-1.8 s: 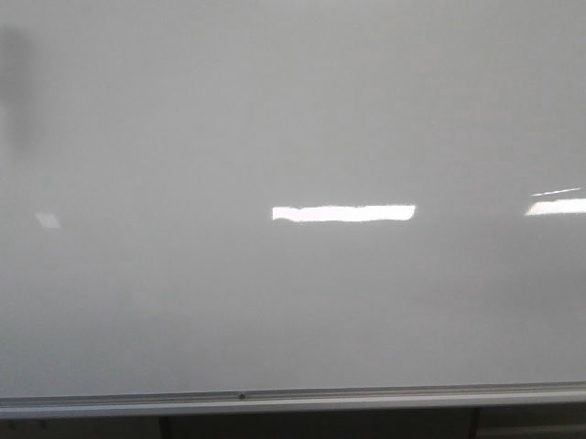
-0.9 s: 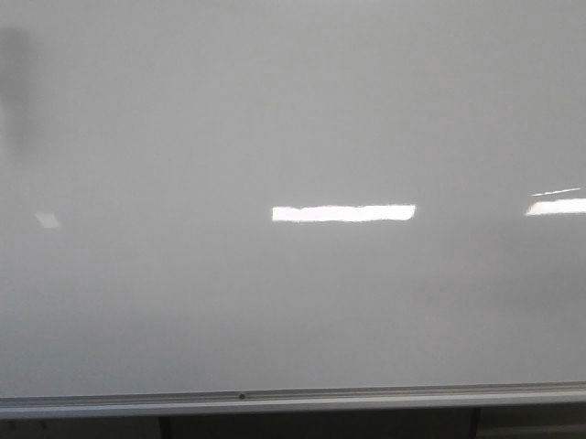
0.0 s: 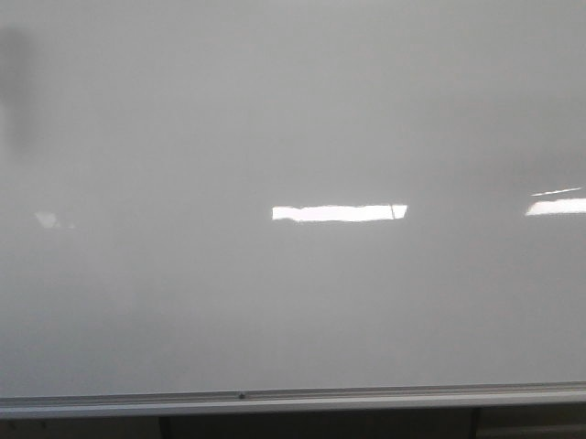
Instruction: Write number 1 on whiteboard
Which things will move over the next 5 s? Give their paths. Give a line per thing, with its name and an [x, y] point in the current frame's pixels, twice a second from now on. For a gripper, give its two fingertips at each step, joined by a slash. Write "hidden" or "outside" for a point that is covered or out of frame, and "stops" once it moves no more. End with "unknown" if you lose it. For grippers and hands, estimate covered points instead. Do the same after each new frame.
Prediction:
black marker with taped magnet: hidden hidden hidden hidden hidden hidden hidden hidden hidden [38, 5] [127, 29]
robot's left gripper: outside outside outside outside outside outside outside outside outside outside [80, 45]/[79, 50]

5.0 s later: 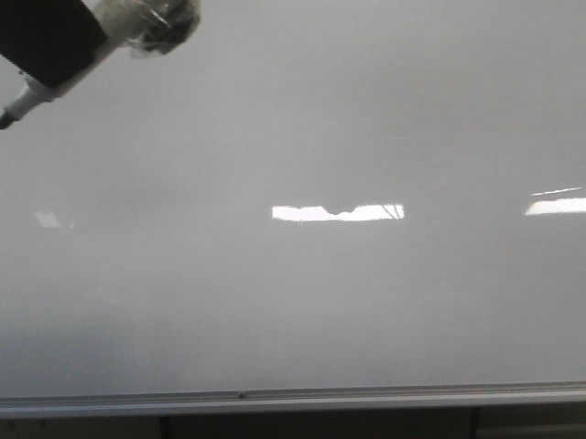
black marker with taped magnet: [124, 29] [224, 26] [228, 24] [306, 31] [433, 27] hidden hidden hidden [578, 27] [569, 67] [545, 59]
robot's left gripper: [74, 42]/[73, 47] [170, 41]/[170, 48] [172, 39]/[171, 46] [179, 26]/[177, 48] outside outside stops

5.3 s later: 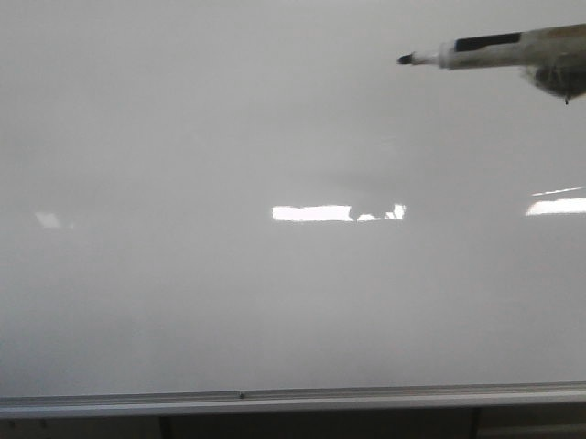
black marker with taped magnet: [531, 55] [501, 60] [471, 65] [453, 69] hidden hidden hidden [1, 65] [0, 76] [1, 82] [2, 88]
robot's left gripper: outside outside/[259, 2] [370, 64]/[399, 90] [373, 76]/[382, 85] outside outside outside outside/[9, 120] outside outside outside
robot's right gripper: outside outside/[582, 23] outside/[582, 23] outside/[583, 6] outside stops

